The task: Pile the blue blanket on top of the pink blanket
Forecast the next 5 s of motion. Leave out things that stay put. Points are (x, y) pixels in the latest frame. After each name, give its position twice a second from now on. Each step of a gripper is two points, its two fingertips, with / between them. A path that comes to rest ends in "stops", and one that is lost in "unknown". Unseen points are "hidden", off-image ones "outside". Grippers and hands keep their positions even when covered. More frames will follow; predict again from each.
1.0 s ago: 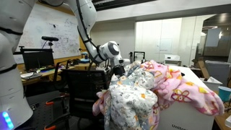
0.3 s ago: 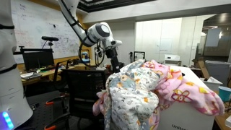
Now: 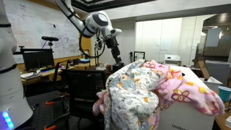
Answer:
blue and white floral blanket: (132, 97) (132, 97) (132, 97) (132, 97) (132, 97) (132, 97) (132, 97) (130, 100) (125, 101) (120, 102) (119, 101)
gripper: (120, 62)/(118, 63) (127, 56)/(125, 57) (126, 72)/(125, 72) (128, 78)/(125, 78) (127, 72)/(125, 73) (133, 63)/(134, 63) (137, 67)/(141, 64) (126, 84)/(135, 77) (117, 90)/(125, 83) (116, 93)/(123, 85) (117, 91)/(122, 84)

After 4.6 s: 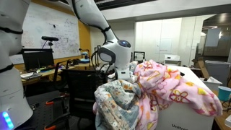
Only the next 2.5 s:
blue and white floral blanket: (119, 103) (119, 100) (120, 97) stops
gripper: (116, 93)/(123, 85) (116, 90)/(122, 83) (118, 76)/(121, 72) (115, 51)/(117, 51) (103, 41)/(103, 43) (99, 36)/(95, 39)

